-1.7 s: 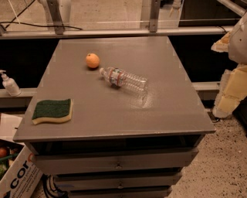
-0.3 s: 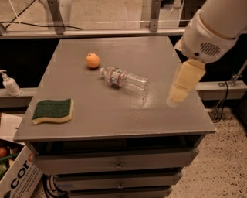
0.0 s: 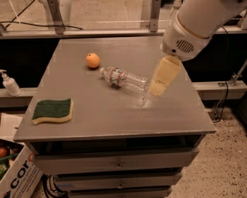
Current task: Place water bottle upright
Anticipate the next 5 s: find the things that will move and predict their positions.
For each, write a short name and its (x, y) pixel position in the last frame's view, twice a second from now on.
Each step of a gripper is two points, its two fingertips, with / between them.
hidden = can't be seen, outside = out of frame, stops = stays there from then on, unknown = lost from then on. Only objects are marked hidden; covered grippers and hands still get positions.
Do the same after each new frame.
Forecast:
robot gripper: (150, 98)/(161, 47) (129, 84)/(146, 38) (120, 79)/(139, 36) (116, 78)/(137, 36) (108, 78)/(127, 38) (100, 81)/(115, 44) (100, 85)/(113, 52) (101, 88)/(114, 57) (103, 89)/(115, 62) (106, 88)/(116, 67) (112, 83)/(117, 69)

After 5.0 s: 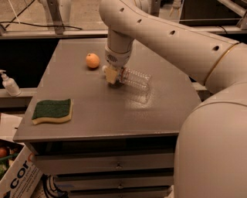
clear plastic water bottle: (128, 77) (127, 66) (125, 55) (124, 47) (129, 47) (134, 46) (135, 44) (134, 43) (137, 42) (141, 43) (143, 48)
robot gripper: (112, 83)/(117, 69) (109, 70)/(116, 56) (106, 56)/(112, 42) (104, 45)/(110, 32) (111, 42)/(117, 30) (120, 39)/(126, 28) (122, 36)/(128, 27) (122, 34)/(129, 26) (127, 33)/(134, 25) (132, 35)/(139, 25) (135, 40)/(142, 30)

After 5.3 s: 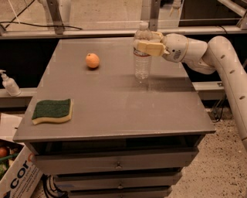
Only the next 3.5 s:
clear plastic water bottle: (143, 51) (142, 56) (142, 58) stops
robot gripper: (135, 45)/(141, 33) (134, 50)/(140, 37) (134, 53)/(140, 40) (134, 55)/(141, 40) (134, 58)/(141, 40) (144, 64)/(147, 40) (155, 70)/(153, 39) (168, 70)/(167, 39)

